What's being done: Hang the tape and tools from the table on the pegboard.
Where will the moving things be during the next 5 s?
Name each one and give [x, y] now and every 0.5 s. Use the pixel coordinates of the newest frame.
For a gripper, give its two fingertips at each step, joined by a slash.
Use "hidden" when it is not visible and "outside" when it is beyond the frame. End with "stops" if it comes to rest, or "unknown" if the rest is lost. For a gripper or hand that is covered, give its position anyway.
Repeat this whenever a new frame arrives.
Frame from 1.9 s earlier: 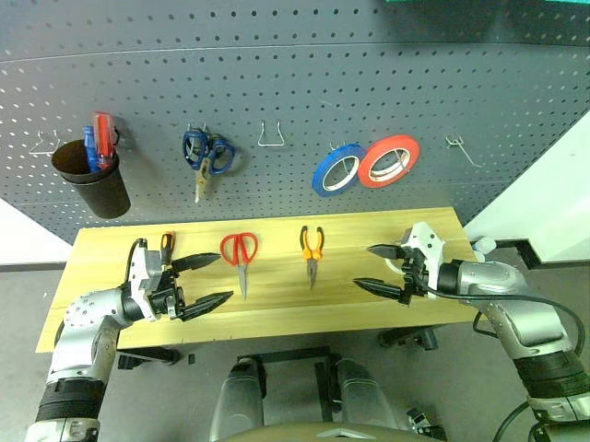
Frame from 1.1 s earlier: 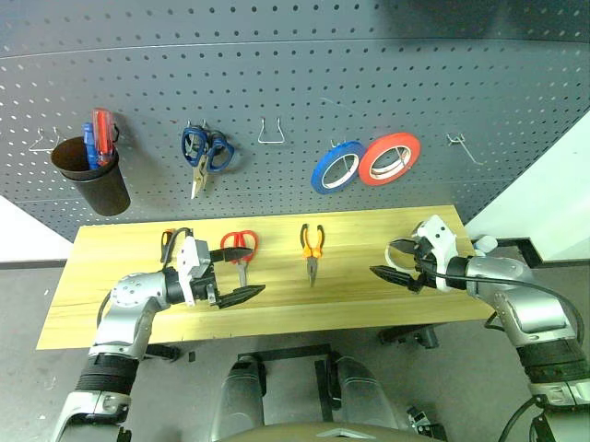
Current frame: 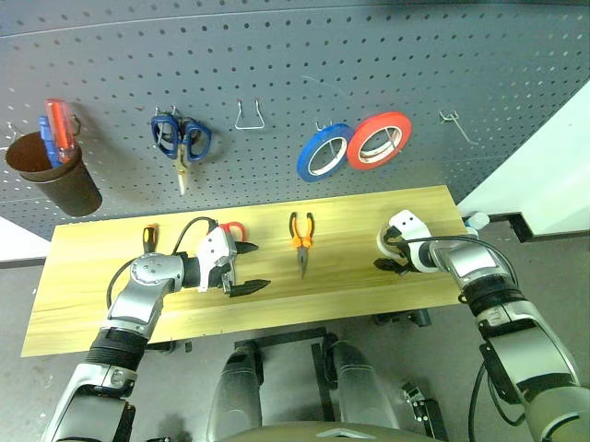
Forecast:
white tape roll: [394, 241] [393, 239] [389, 238] [419, 198] [448, 159] [454, 145] [439, 148] [423, 151] [417, 152] [419, 151] [431, 138]
orange-handled pliers: [301, 243] [300, 241] [301, 240] [298, 244] [294, 247] [292, 251] [295, 252] [297, 253] [296, 254] [297, 253] [298, 245]
red-handled scissors: [229, 253] [225, 251] [226, 250] [224, 255] [222, 260] [221, 263] [224, 264] [227, 264] [226, 265] [227, 264] [225, 256]
orange and black screwdriver: [147, 262] [143, 262] [144, 261] hidden hidden hidden hidden [154, 274] [152, 275] [152, 275] [147, 267]
left gripper: [259, 247]/[271, 282] [274, 240]/[286, 277] [277, 239]/[289, 278] [274, 207]/[288, 250] [271, 176]/[288, 223] [270, 156]/[289, 205] [266, 159]/[285, 206] [262, 162]/[282, 207] [235, 204]/[255, 243] [209, 235]/[230, 265] [198, 239]/[218, 268]
right gripper: [383, 237]/[373, 262] [382, 236]/[381, 250] [381, 246]/[376, 252] [404, 208]/[398, 214] [428, 171]/[420, 176] [434, 156]/[424, 163] [420, 160]/[408, 174] [407, 165]/[391, 184] [366, 212]/[345, 232] [341, 228]/[317, 242] [317, 223]/[297, 235]

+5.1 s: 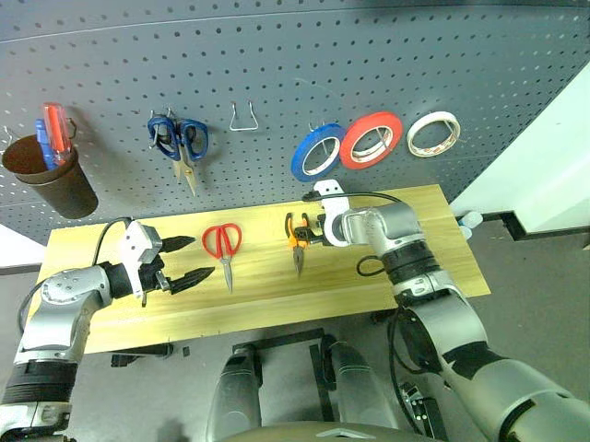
white tape roll: [433, 134] [440, 126] [441, 126] [440, 126] [442, 127] [447, 130] [435, 147] [420, 169] [422, 172] [427, 174] [431, 176]
orange-handled pliers: [298, 243] [296, 239] [297, 239] [296, 238] [296, 238] [298, 244] [285, 190] [260, 109] [235, 77] [242, 74] [254, 95]
red-handled scissors: [224, 254] [221, 251] [221, 251] [221, 251] [222, 251] [225, 251] [228, 259] [230, 273] [233, 272] [237, 271] [240, 271]
orange and black screwdriver: [146, 265] [140, 262] [140, 262] [140, 262] [141, 262] [144, 261] [149, 269] [157, 281] [159, 279] [164, 276] [168, 274]
left gripper: [196, 239]/[216, 268] [191, 237]/[211, 266] [187, 244]/[207, 273] [183, 249]/[204, 278] [185, 254]/[205, 284] [192, 249]/[212, 282] [180, 225]/[203, 260] [159, 194]/[187, 231] [135, 179]/[166, 215] [134, 179]/[169, 214] [136, 177]/[171, 210]
right gripper: [312, 221]/[293, 233] [304, 227]/[284, 237] [304, 230]/[280, 238] [300, 233]/[283, 238] [296, 234]/[288, 239] [297, 240]/[288, 246] [284, 189]/[274, 198] [261, 112]/[249, 123] [233, 77]/[221, 84] [240, 77]/[228, 83] [253, 96]/[242, 101]

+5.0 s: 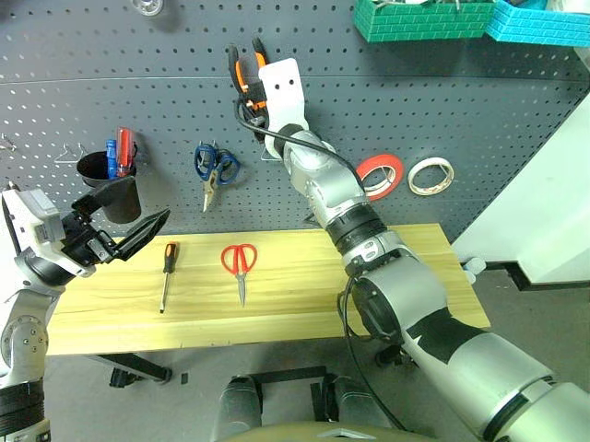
white tape roll: [431, 176] [432, 176] [434, 176] [436, 177] [435, 174] [436, 166] [442, 154] [449, 142] [446, 140] [442, 139] [432, 136]
orange-handled pliers: [254, 95] [266, 129] [273, 144] [276, 144] [272, 141] [269, 134] [266, 120] [263, 106] [258, 105] [253, 105] [243, 107]
red-handled scissors: [240, 271] [240, 271] [241, 271] [243, 271] [241, 270] [239, 265] [238, 256] [237, 246] [235, 246] [230, 246] [212, 248]
orange and black screwdriver: [168, 274] [169, 274] [170, 274] [171, 274] [168, 273] [165, 270] [160, 263] [156, 257] [154, 257] [151, 259] [146, 262]
left gripper: [136, 177]/[171, 210] [141, 178]/[175, 211] [150, 196]/[185, 224] [157, 222]/[194, 243] [180, 247]/[215, 258] [205, 269]/[238, 274] [211, 263]/[244, 267] [217, 258]/[251, 260] [220, 253]/[249, 254] [223, 254]/[239, 254] [210, 260]/[218, 261]
right gripper: [253, 96]/[242, 101] [266, 127]/[252, 132] [287, 144]/[264, 158] [306, 167]/[285, 190] [328, 202]/[318, 234] [338, 229]/[343, 268] [339, 228]/[345, 267] [340, 227]/[347, 265] stops

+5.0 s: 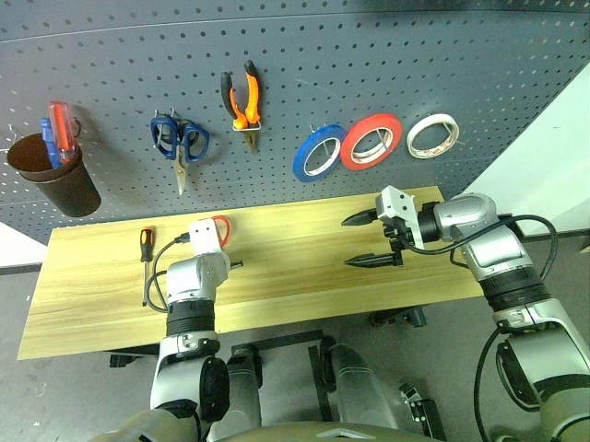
white tape roll: [432, 136] [428, 142] [425, 148] [422, 163] [434, 183] [442, 187] [438, 185] [431, 184] [431, 185] [437, 180] [449, 160]
orange-handled pliers: [243, 107] [245, 114] [246, 120] [256, 136] [279, 153] [289, 154] [284, 155] [277, 155] [277, 155] [279, 148] [275, 124]
red-handled scissors: [212, 248] [212, 241] [213, 235] [201, 215] [170, 183] [215, 194] [235, 190] [220, 178] [224, 187] [223, 182] [211, 163]
orange and black screwdriver: [146, 262] [147, 267] [148, 272] [157, 279] [177, 281] hidden hidden hidden hidden [176, 276] [169, 263]
left gripper: [210, 260]/[218, 261] [207, 257]/[215, 258] [204, 254]/[211, 256] [192, 236]/[200, 239] [170, 205]/[176, 206] [209, 215]/[215, 216] [226, 211]/[231, 212] [207, 199]/[220, 200] [166, 220]/[209, 220] [106, 253]/[151, 253] [116, 251]/[157, 253]
right gripper: [340, 223]/[344, 262] [340, 210]/[343, 251] [339, 197]/[342, 240] [337, 181]/[339, 227] [330, 169]/[333, 217] [330, 168]/[331, 215] [335, 172]/[335, 218] [338, 179]/[337, 224] [334, 190]/[333, 233] [308, 219]/[308, 259] [273, 235]/[268, 271]

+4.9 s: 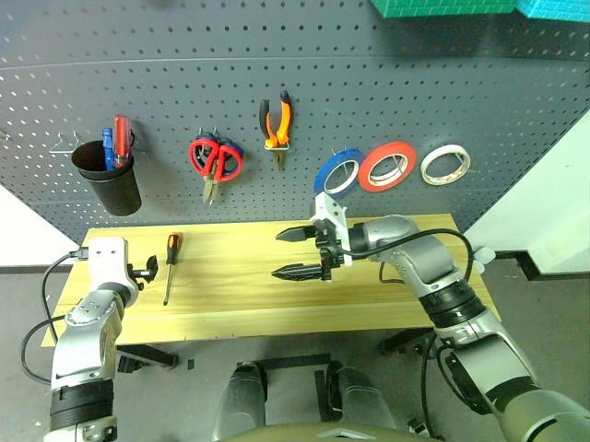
white tape roll: [445, 165] [466, 141] [473, 129] [467, 123] [462, 125] [453, 141] [442, 159] [439, 166] stops
orange-handled pliers: [276, 131] [272, 98] [266, 83] [255, 81] [253, 83] [263, 101] [270, 123] [275, 132] stops
red-handled scissors: [214, 168] [200, 143] [189, 134] [183, 134] [182, 136] [194, 147] [206, 162] [213, 168] [216, 168] stops
orange and black screwdriver: [171, 266] [160, 250] [154, 244] [149, 245] [143, 287] [130, 232] [112, 125] [86, 77] [73, 99] [77, 138] [84, 164]
left gripper: [112, 254]/[154, 256] [132, 239]/[171, 239] [130, 228]/[164, 227] [137, 229]/[152, 229] [138, 269]/[152, 269] [122, 213]/[142, 213] [95, 107]/[122, 109] [68, 57]/[96, 62] [55, 79]/[80, 83] [41, 98]/[75, 103] [34, 92]/[88, 107]
right gripper: [275, 237]/[271, 274] [265, 228]/[257, 262] [268, 231]/[260, 263] [274, 227]/[265, 260] [277, 219]/[271, 255] [284, 201]/[282, 241] [292, 174]/[293, 219] [296, 164]/[297, 212] [295, 160]/[293, 206] [294, 150]/[288, 194] [301, 152]/[295, 194]

